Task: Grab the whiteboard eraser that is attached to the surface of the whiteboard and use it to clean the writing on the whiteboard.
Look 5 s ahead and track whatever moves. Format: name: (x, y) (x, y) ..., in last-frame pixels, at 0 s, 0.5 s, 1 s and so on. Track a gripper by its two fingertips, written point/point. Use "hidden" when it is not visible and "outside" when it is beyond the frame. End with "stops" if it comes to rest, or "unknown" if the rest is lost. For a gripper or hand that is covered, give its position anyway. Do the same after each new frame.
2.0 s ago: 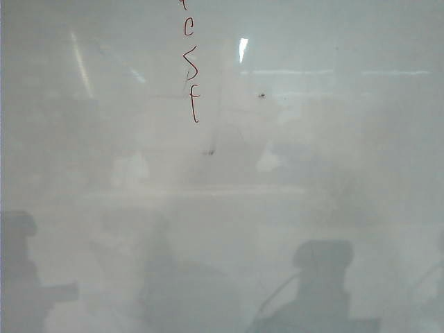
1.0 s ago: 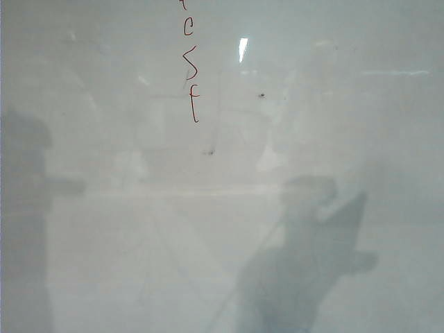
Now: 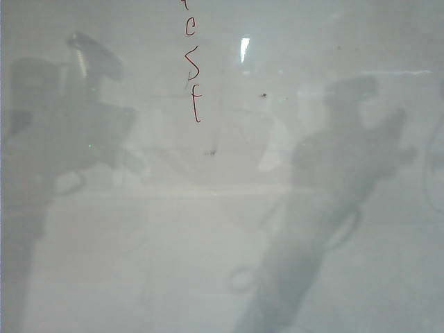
white whiteboard eraser: hidden hidden hidden hidden hidden hidden hidden hidden hidden (441, 11) (325, 1)

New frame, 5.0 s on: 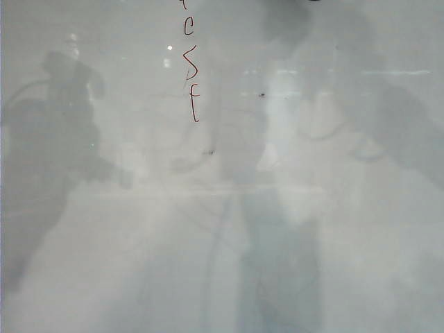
white whiteboard eraser: (314, 0) (236, 3) (203, 3) (195, 5) hidden hidden (170, 34) (179, 68) (196, 122) (206, 145) hidden
robot's right gripper: outside outside outside (200, 18)/outside outside (189, 7)/outside (179, 58)/(187, 27) (187, 66)/(193, 38) (206, 136)/(209, 108) (219, 159)/(220, 129) outside

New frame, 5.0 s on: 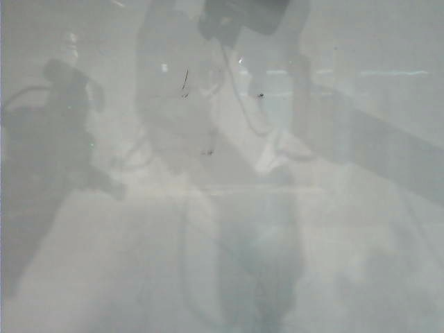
white whiteboard eraser: hidden hidden hidden hidden (431, 24) (418, 31) stops
robot's left gripper: outside outside outside outside outside outside outside outside (131, 55)/(131, 55) (121, 93)/(121, 93) (120, 101)/(120, 101)
robot's right gripper: outside outside outside outside (437, 10)/outside (410, 26)/(443, 22) (399, 11)/outside outside outside outside outside

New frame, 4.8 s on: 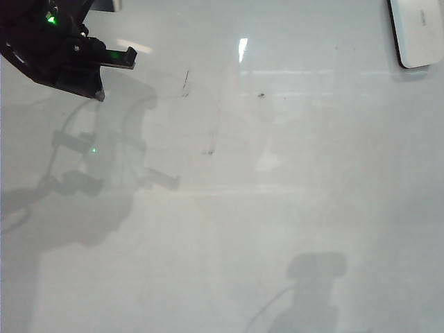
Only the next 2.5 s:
robot's left gripper: (120, 101)/(120, 101) (120, 101)/(120, 101) (85, 6)/(85, 6) (35, 67)/(35, 67) outside outside

